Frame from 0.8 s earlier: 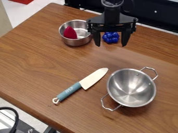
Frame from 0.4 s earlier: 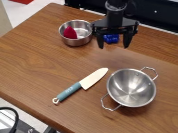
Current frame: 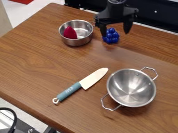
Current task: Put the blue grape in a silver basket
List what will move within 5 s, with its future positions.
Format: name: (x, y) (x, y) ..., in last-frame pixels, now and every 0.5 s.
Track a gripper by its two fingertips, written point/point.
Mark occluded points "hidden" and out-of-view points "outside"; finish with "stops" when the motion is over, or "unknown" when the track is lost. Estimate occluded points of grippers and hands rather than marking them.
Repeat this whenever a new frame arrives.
blue toy grape bunch: (111, 36) (111, 36) (111, 36) (109, 36) (112, 33) (115, 31) (124, 51) (134, 76) (134, 85) (132, 90) (132, 90)
black robot gripper: (104, 37)/(127, 34) (97, 33)/(117, 29) (103, 38)/(122, 32) (100, 38)/(116, 34) (102, 37)/(120, 32) (104, 35)/(124, 30) (112, 53)/(135, 51) (121, 76)/(148, 77) (121, 83)/(150, 85) (117, 82)/(148, 85) (110, 74)/(140, 76)

